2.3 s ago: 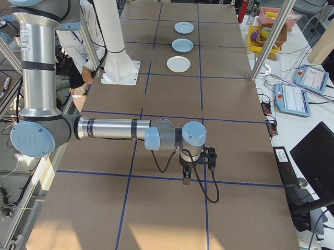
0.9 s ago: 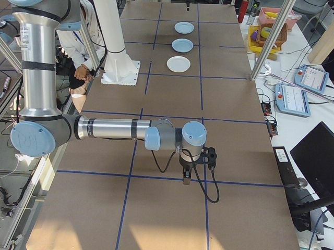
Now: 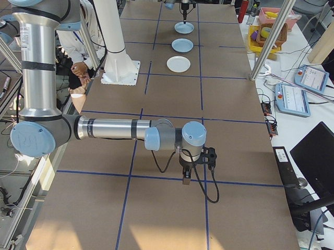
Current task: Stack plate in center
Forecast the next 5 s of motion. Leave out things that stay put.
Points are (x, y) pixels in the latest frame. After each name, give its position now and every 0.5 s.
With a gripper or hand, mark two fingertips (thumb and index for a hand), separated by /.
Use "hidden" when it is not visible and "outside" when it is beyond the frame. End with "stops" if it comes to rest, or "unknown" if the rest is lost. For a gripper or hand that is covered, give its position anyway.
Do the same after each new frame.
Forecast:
light blue plate: (184, 28) (183, 28) (182, 28) (182, 28) (187, 28) (186, 37) (183, 41) (182, 43) stops
left gripper: (185, 24)/(185, 22) (183, 24)/(183, 23) (182, 24)/(182, 23) (182, 24)/(182, 23) (185, 24)/(185, 23) (183, 33)/(183, 32) (182, 36)/(182, 35) (180, 40)/(180, 39) (180, 46)/(180, 44) (180, 52)/(180, 50) (179, 55)/(178, 53)
hand on the left: (85, 72)/(83, 77) (83, 76)/(81, 80) (82, 79)/(79, 84) (81, 79)/(77, 83) (82, 71)/(77, 74) (83, 76)/(81, 82) stops

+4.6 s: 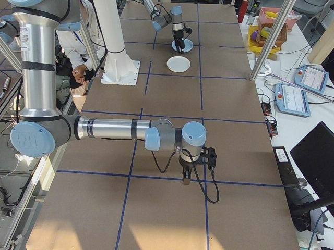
white plate: (178, 64) (178, 64) (178, 64) (179, 64) (180, 55) (181, 47) (182, 39) (182, 41) (182, 43) stops
left gripper: (180, 53)/(180, 51) (178, 55)/(178, 53) (177, 57)/(176, 56) (175, 59)/(175, 58) (177, 50)/(177, 49) (179, 42)/(179, 41) (182, 33)/(182, 32) (184, 29)/(184, 27) (186, 24)/(186, 23) (187, 21)/(187, 20) outside

